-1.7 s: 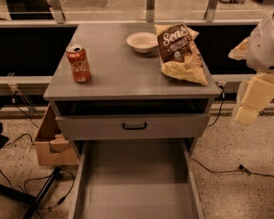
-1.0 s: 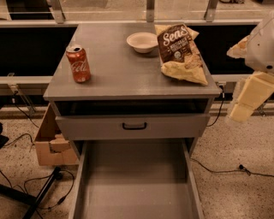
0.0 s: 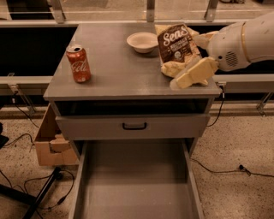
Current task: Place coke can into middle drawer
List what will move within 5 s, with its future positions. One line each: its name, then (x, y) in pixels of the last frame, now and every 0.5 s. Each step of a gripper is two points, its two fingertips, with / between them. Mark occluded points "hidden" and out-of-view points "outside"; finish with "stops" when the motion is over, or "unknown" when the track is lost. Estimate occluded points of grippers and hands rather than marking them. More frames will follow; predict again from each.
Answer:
red coke can: (78, 64) (78, 64) (78, 64) (78, 64) (78, 64) (78, 64) (76, 64) (74, 64) (74, 65) (72, 74) (85, 100)
robot gripper: (173, 86)/(193, 39) (159, 81)/(185, 34) (135, 77)/(163, 35) (106, 74)/(134, 38) (82, 76)/(110, 43) (71, 70)/(97, 44) (63, 63)/(82, 44) (58, 59)/(72, 45) (56, 60)/(71, 45) (53, 71)/(68, 52) (65, 100)/(80, 79)

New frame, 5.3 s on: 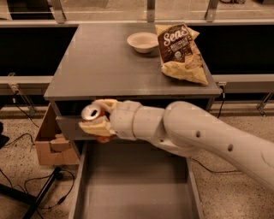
red coke can: (98, 123) (122, 146) (130, 165) (130, 183) (130, 189) (122, 186) (119, 186) (120, 185) (127, 188) (137, 193) (148, 198)
robot gripper: (79, 124)/(93, 103) (108, 146)/(120, 128) (118, 165)/(129, 149) (120, 183)/(130, 168) (121, 189)/(131, 174) (114, 188)/(122, 172) (111, 189)/(119, 172) (111, 188)/(119, 170) (114, 192)/(124, 167) (117, 198)/(131, 163) (121, 204)/(137, 158)

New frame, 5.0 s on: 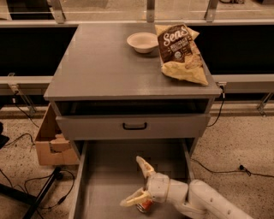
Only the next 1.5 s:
robot gripper: (121, 204)/(137, 158) (138, 209)/(149, 159) (162, 207)/(169, 152) (179, 204)/(185, 144)

